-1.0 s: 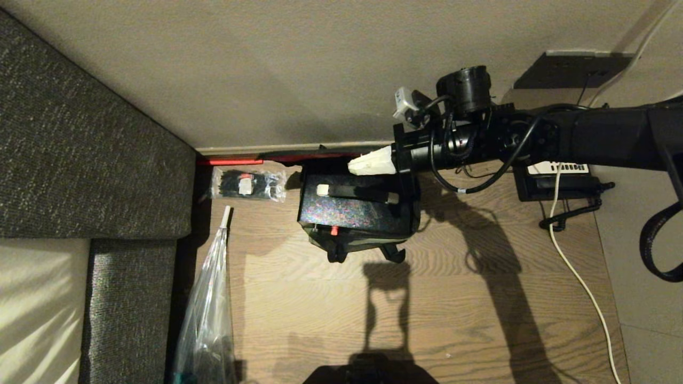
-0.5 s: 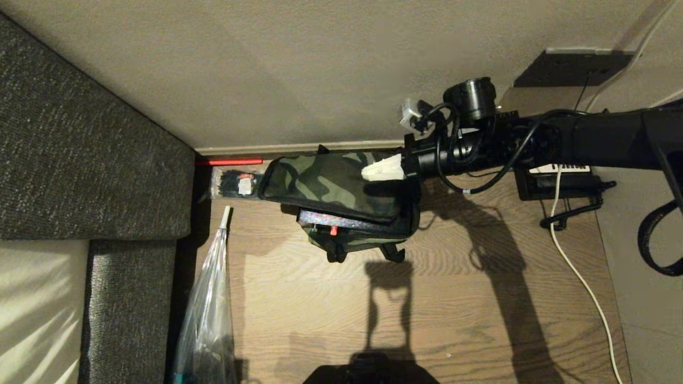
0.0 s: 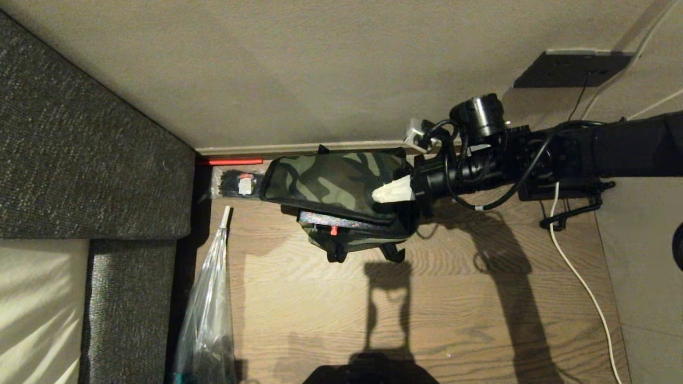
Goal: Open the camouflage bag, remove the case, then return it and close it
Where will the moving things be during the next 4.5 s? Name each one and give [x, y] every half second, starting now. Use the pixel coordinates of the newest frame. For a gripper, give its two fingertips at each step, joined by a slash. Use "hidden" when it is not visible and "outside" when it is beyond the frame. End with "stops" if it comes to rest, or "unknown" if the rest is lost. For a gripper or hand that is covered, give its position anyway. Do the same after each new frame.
robot's right gripper: [371, 198]/[371, 197] [369, 214]/[370, 213] [368, 209]/[369, 209] [391, 226]/[391, 225] [406, 225]/[406, 224] [453, 223]/[454, 222] [620, 295]/[621, 294] outside outside outside

